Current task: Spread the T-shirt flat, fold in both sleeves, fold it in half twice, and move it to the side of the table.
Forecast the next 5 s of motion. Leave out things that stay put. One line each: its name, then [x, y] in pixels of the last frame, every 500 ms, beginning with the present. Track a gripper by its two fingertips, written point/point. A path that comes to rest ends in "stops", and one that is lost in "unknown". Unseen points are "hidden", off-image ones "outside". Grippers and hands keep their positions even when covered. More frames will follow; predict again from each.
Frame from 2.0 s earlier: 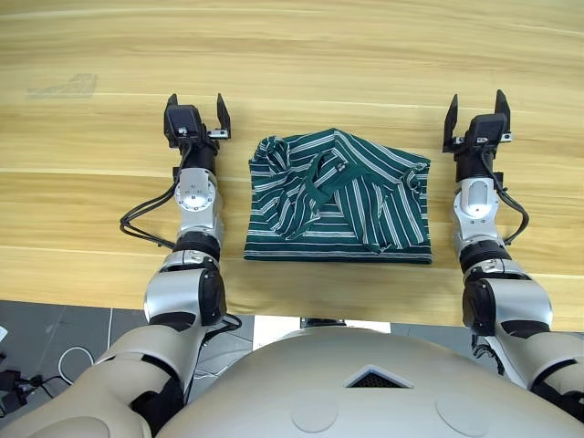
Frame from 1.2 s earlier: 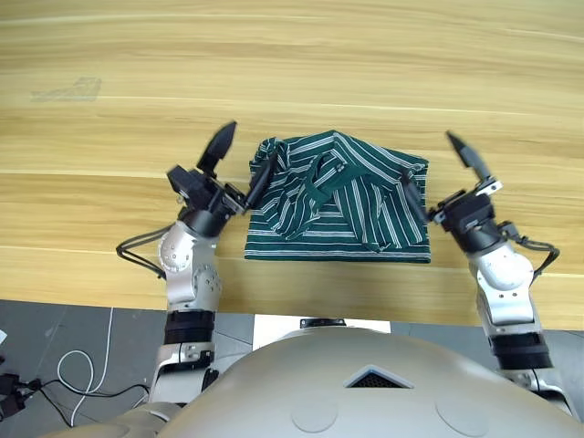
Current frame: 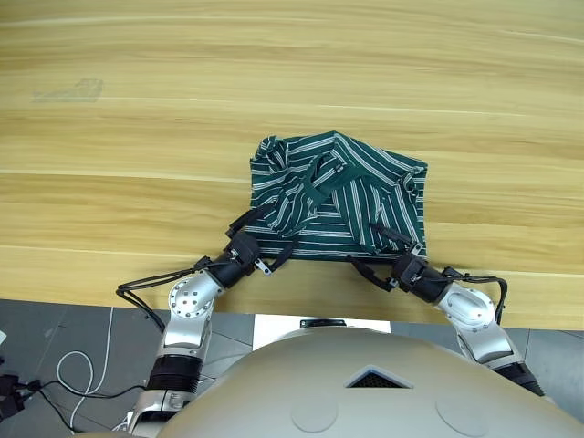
green striped T-shirt: [337, 199] [335, 200] [333, 191] [333, 191] [333, 191] [333, 191] [333, 192] [333, 192] [333, 190] [335, 182] [334, 188]
left gripper: [274, 204]/[298, 238] [273, 210]/[299, 248] [272, 202]/[286, 218] [281, 214]/[286, 217] [273, 203]/[277, 205] [281, 203]/[286, 206] [285, 201]/[290, 204] [289, 203]/[293, 206] [284, 189]/[288, 192] [253, 134]/[257, 138] [239, 145]/[244, 149]
right gripper: [348, 256]/[370, 225] [345, 256]/[368, 224] [343, 256]/[367, 226] [347, 255]/[370, 222] [350, 255]/[373, 224] [354, 252]/[377, 224] [335, 259]/[359, 234] [349, 234]/[366, 220] [365, 218]/[370, 213] [416, 139]/[421, 134] [431, 161]/[435, 156]

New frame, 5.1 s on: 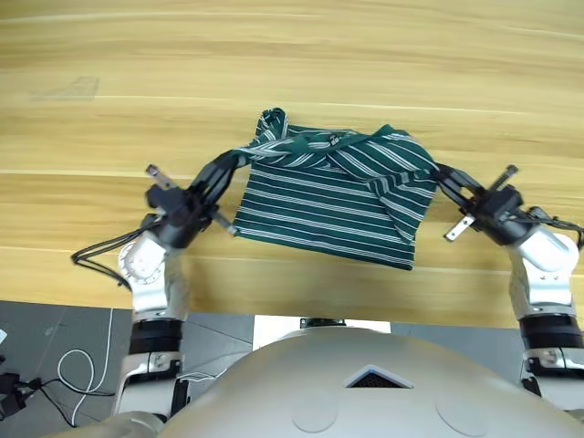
green striped T-shirt: [334, 190] [339, 158] hidden [328, 116] [339, 142] [338, 149] [336, 156] [329, 164] [309, 172] stops
left gripper: [237, 151]/[243, 155] [234, 71]/[239, 75] outside [263, 190]/[266, 193] [230, 220]/[234, 223] [252, 188]/[262, 193] [274, 156]/[290, 164] [286, 133]/[306, 143] [261, 144]/[281, 152] stops
right gripper: [432, 171]/[436, 165] [436, 64]/[441, 58] outside [411, 194]/[415, 190] [452, 224]/[455, 221] [439, 213]/[450, 202] [426, 201]/[444, 183] [418, 189]/[442, 166] [424, 177]/[449, 156] [415, 179]/[440, 154] [414, 196]/[437, 174]

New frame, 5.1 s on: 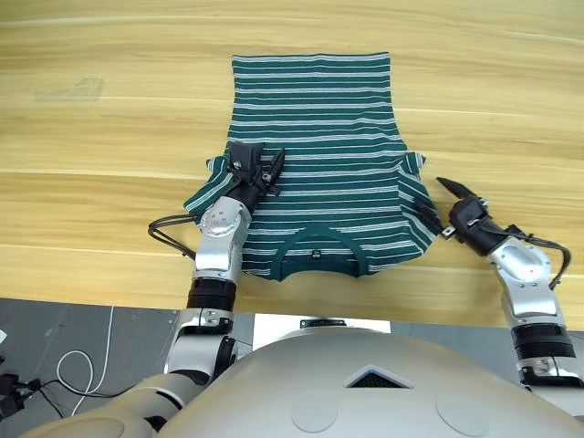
green striped T-shirt: [313, 170] [306, 167] [306, 167] [305, 166] [304, 167] [303, 169] stops
left gripper: [265, 142]/[284, 149] [256, 140]/[276, 146] [257, 139]/[277, 145] [255, 138]/[276, 144] [258, 141]/[278, 148] [262, 150]/[282, 159] [267, 159]/[286, 169] [153, 93]/[183, 99] [164, 185]/[179, 202] [180, 209]/[189, 228] [188, 204]/[195, 223]
right gripper: [413, 199]/[436, 178] [456, 171]/[485, 150] [432, 223]/[454, 201] [423, 228]/[442, 203] [416, 209]/[435, 183] [423, 192]/[445, 168] [429, 174]/[456, 153] [415, 166]/[443, 144] [486, 85]/[527, 72] [506, 74]/[549, 63] [507, 86]/[550, 75]

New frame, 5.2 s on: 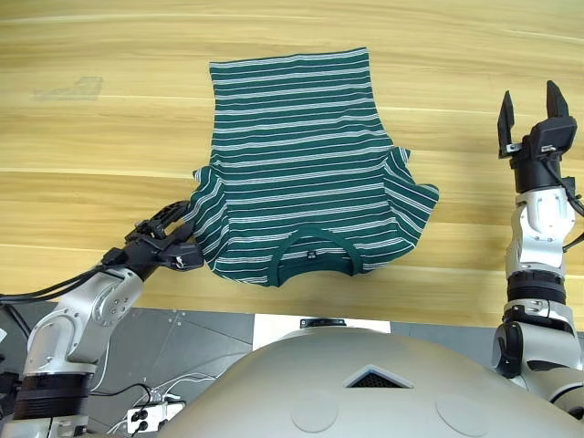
left gripper: [191, 202]/[197, 221] [159, 168]/[180, 186] [221, 174]/[241, 179] [124, 167]/[149, 183] [153, 203]/[166, 222] [179, 194]/[188, 214] [189, 200]/[194, 210] [192, 202]/[194, 207] [208, 194]/[210, 199] [243, 188]/[245, 193] [250, 194]/[256, 209]
right gripper: [507, 90]/[550, 80] [507, 93]/[549, 83] [501, 106]/[543, 96] [499, 115]/[537, 107] [500, 118]/[539, 109] [505, 118]/[545, 109] [503, 118]/[542, 110] [498, 121]/[536, 113] [486, 125]/[524, 116] [479, 126]/[515, 117] [478, 127]/[514, 118]

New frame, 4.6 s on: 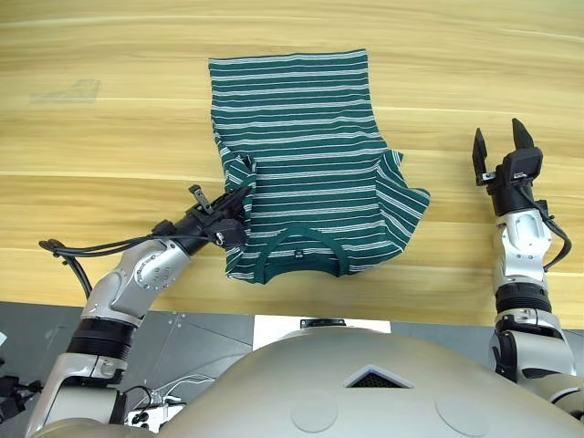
left gripper: [250, 187]/[252, 192] [250, 195]/[256, 214] [234, 186]/[249, 208] [182, 121]/[216, 143] [145, 63]/[193, 84] [164, 70]/[210, 91] [180, 76]/[223, 97] [195, 87]/[235, 107] [210, 99]/[246, 117] [206, 119]/[236, 137] [188, 146]/[211, 165]
right gripper: [478, 127]/[514, 118] [478, 127]/[514, 118] [466, 136]/[501, 119] [441, 182]/[466, 161] [416, 216]/[430, 193] [408, 199]/[417, 183] [399, 194]/[402, 189] [377, 194]/[380, 190] [356, 195]/[358, 191] [368, 190]/[374, 182] [403, 182]/[414, 167]

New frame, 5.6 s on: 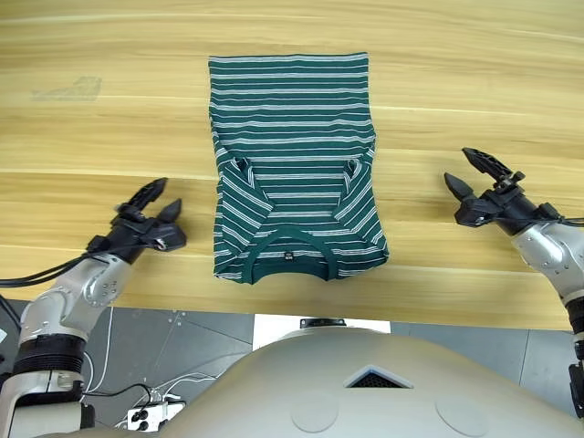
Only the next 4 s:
green striped T-shirt: [295, 168] [295, 168] [295, 168] [295, 168] [296, 167] [297, 163] [299, 158] [300, 154] [305, 181]
left gripper: [167, 178]/[181, 199] [193, 209]/[197, 230] [218, 240]/[214, 262] [234, 236]/[230, 260] [250, 231]/[245, 255] [249, 232]/[245, 249] [249, 233]/[246, 244] [248, 234]/[247, 238] [275, 262]/[274, 267]
right gripper: [444, 172]/[462, 149] [418, 219]/[426, 196] [392, 266]/[391, 243] [382, 262]/[384, 238] [380, 254]/[382, 229] [378, 247]/[380, 229] [377, 240]/[377, 229] [375, 234]/[374, 229] [389, 252]/[388, 247]

